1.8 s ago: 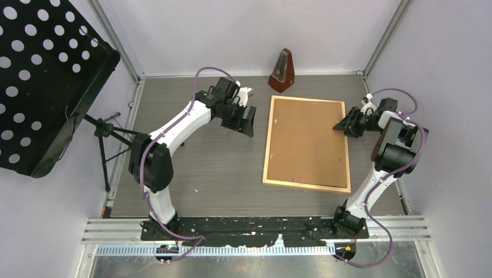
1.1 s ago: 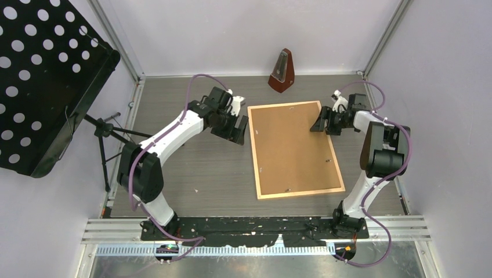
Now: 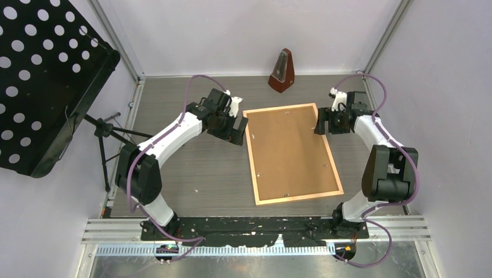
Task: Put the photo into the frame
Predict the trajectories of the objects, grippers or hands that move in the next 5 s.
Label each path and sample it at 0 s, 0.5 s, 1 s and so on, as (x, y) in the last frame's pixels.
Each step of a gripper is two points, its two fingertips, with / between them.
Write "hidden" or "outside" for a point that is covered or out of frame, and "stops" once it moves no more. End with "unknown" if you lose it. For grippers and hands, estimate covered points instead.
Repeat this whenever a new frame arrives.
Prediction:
wooden picture frame: (289, 153) (289, 153) (288, 153) (277, 155) (270, 156) stops
robot's left gripper: (223, 136)/(242, 143) (226, 138)/(244, 145) (237, 154)/(253, 157) (236, 157)/(253, 160) (221, 143)/(239, 147) (222, 132)/(238, 135) (225, 135)/(238, 139) (227, 134)/(237, 137) (229, 135)/(233, 136) (229, 135)/(232, 136) (226, 132)/(237, 135)
robot's right gripper: (315, 132)/(331, 131) (316, 146)/(331, 146) (314, 150)/(327, 148) (304, 154)/(316, 152) (298, 157)/(309, 155) stops

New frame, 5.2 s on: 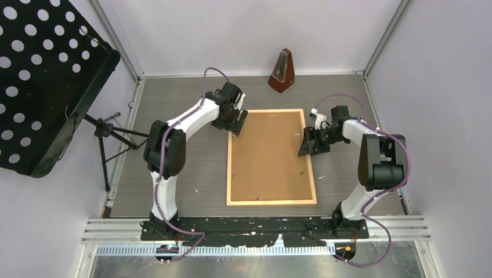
robot's left gripper: (222, 129)/(237, 134) (218, 154)/(234, 164) (222, 167)/(235, 179) (224, 168)/(237, 177) (227, 170)/(234, 175) (227, 170)/(233, 174) (225, 161)/(237, 170) (221, 153)/(235, 162) (226, 150)/(237, 155) (228, 152)/(235, 154) (232, 152)/(232, 153)
robot's right gripper: (298, 155)/(309, 154) (300, 154)/(310, 153) (301, 153)/(312, 152) (303, 152)/(314, 152) (304, 152)/(315, 152) (304, 152)/(315, 152) (304, 152)/(315, 152) (306, 153)/(318, 152) (309, 154)/(321, 151) stops

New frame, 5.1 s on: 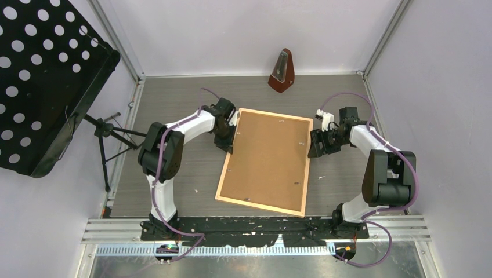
robot's right gripper: (309, 156)/(321, 153) (309, 153)/(321, 149) (302, 144)/(314, 141) (295, 145)/(307, 142) (292, 131)/(304, 130) (288, 128)/(300, 128) (289, 128)/(301, 128) (291, 131)/(303, 129) (294, 133)/(305, 130) stops

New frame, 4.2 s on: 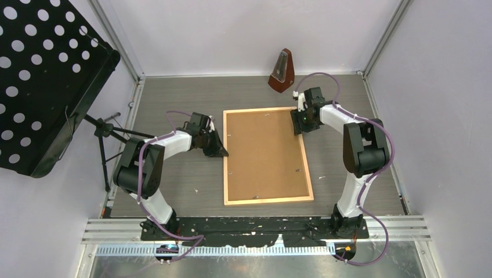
robot's right gripper: (296, 134)/(306, 131) (297, 134)/(305, 131) (295, 131)/(302, 129) (295, 129)/(303, 127) (293, 127)/(301, 125) (294, 128)/(302, 127) (296, 127)/(301, 126) (295, 127)/(303, 126) (295, 130)/(307, 127) (303, 147)/(315, 140) (303, 164)/(316, 153)

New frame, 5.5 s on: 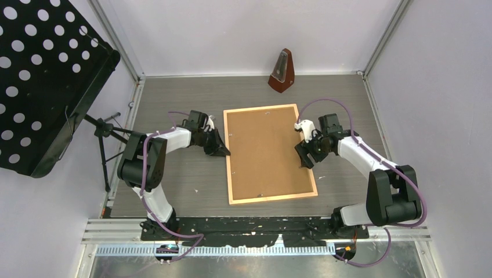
robot's right gripper: (302, 165)/(314, 154) (300, 167)/(311, 156) (300, 169)/(309, 158) (301, 167)/(309, 158) (302, 164)/(309, 157) (303, 161)/(309, 156) (303, 161)/(309, 156) (304, 161)/(310, 155) (302, 161)/(311, 153) (300, 144)/(310, 140) (298, 145)/(307, 142)

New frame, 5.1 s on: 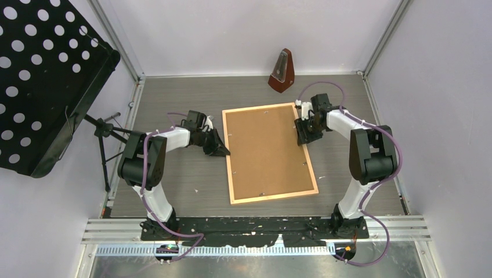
wooden picture frame: (267, 152) (267, 152) (269, 151) (272, 149) (275, 148) (275, 153) (273, 160) (265, 162) (261, 165) stops
robot's left gripper: (228, 155)/(229, 154) (225, 156)/(236, 148) (222, 156)/(237, 146) (213, 145)/(230, 139) (197, 135)/(216, 135) (190, 132)/(209, 136) (195, 129)/(215, 135) (200, 138)/(219, 142) (206, 142)/(224, 146) (208, 145)/(223, 149) (210, 147)/(221, 150)
robot's right gripper: (299, 144)/(306, 142) (299, 144)/(306, 142) (301, 142)/(305, 141) (302, 132)/(305, 131) (304, 130)/(306, 128) (304, 131)/(305, 128) (292, 132)/(293, 129) (275, 129)/(275, 126) (266, 132)/(265, 129) stops

